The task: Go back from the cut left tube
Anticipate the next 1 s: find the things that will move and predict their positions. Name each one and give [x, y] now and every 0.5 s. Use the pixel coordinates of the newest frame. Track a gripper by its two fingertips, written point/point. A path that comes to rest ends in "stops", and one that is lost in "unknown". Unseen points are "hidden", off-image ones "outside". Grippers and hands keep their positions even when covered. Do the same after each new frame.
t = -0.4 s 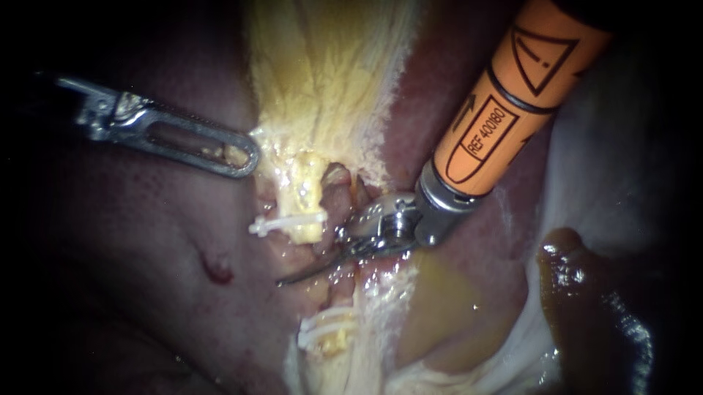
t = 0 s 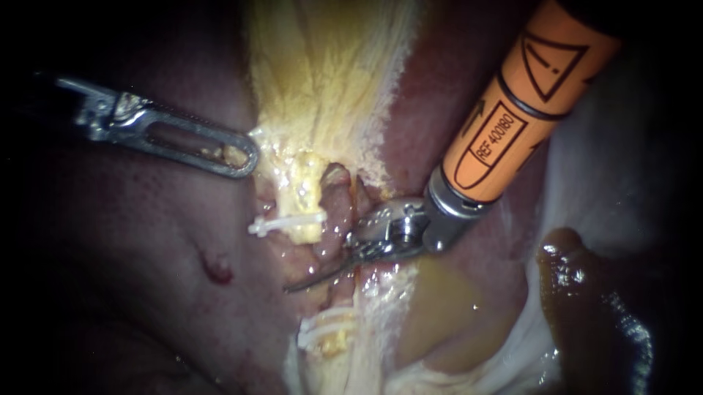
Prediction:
right gripper: [285, 287]/[288, 292] [305, 269]/[306, 316] [373, 221]/[378, 282]

